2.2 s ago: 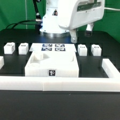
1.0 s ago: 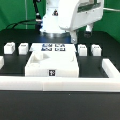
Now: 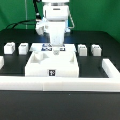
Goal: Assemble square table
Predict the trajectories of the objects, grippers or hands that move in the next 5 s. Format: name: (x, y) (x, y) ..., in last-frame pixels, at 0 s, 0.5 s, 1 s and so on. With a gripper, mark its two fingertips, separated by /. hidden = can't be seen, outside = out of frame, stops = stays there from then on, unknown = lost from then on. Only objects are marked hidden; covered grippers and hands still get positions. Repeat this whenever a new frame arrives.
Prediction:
white square tabletop: (52, 63) (52, 63) (52, 63) (52, 64) (62, 65) (79, 68) (82, 69) (84, 69) stops
gripper: (56, 54)/(55, 48) (53, 60)/(53, 53) (53, 58)/(53, 55) (53, 57)/(53, 56) (53, 57)/(53, 57) (75, 62)/(75, 61) (79, 63)/(78, 62) (78, 63)/(78, 62) (79, 66)/(76, 59) (79, 66)/(76, 59) (80, 52)/(82, 47)

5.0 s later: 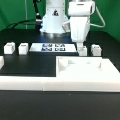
white tagged table leg: (96, 50) (96, 50) (96, 50) (96, 50) (96, 50) (96, 50) (96, 50) (97, 50) (98, 50) (97, 43) (97, 31)
gripper: (80, 52)/(82, 47) (100, 45)/(110, 42) (98, 45)/(113, 43) (97, 45)/(113, 43) (94, 45)/(110, 45) (92, 45)/(108, 45) (91, 46)/(106, 47) (94, 48)/(106, 49) (97, 48)/(103, 48) (95, 44)/(102, 44) (93, 27)/(100, 27)

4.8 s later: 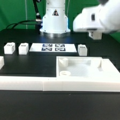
white tagged table leg: (95, 34) (100, 27) (104, 24) (107, 26) (111, 31) (107, 46) (106, 56) (107, 60) (107, 63) stops
gripper: (92, 28)/(100, 28) (94, 28)/(102, 28) (100, 20)/(108, 19) (104, 22)/(113, 20) (105, 26)/(114, 25) (100, 39)/(109, 38) (99, 51)/(109, 50) (101, 55)/(110, 54) (100, 59)/(109, 57) (100, 59)/(109, 58) (95, 59)/(115, 57)

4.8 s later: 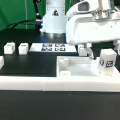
gripper: (96, 59)/(113, 57) (94, 60)/(115, 57) (95, 52)/(117, 49) (97, 50)/outside (96, 50)/(119, 46) (95, 60)/(118, 56) (101, 59)/(112, 57) (101, 58)/(113, 59) (102, 57)/(111, 60) (104, 57)/(111, 61) (108, 57)/(110, 61)

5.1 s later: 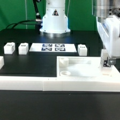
gripper: (108, 57)/(110, 61) (104, 54)/(119, 62) (100, 57)/outside (97, 61)/outside (103, 61)/(114, 63) (105, 61)/(111, 64) (107, 61)/(109, 65) (101, 59)/(118, 64) (95, 61)/(119, 62) (97, 62)/(117, 63) (103, 61)/(112, 63)

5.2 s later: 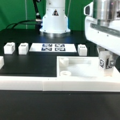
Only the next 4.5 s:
white square tabletop: (84, 69) (84, 69) (84, 69) (84, 69) (84, 69) (84, 69) (84, 69) (84, 69) (80, 68) (82, 69)
white tagged table leg: (106, 64) (106, 65) (107, 65) (107, 65) (107, 65) (106, 65) (107, 64) (106, 64) (102, 64) (104, 65)
gripper: (104, 61)/(111, 64) (105, 61)/(108, 65) (102, 59)/(111, 67) (102, 59)/(112, 67) (101, 60)/(115, 67) (101, 59)/outside (101, 59)/outside (94, 61)/(113, 58) (95, 61)/(111, 59) (99, 60)/(110, 61)

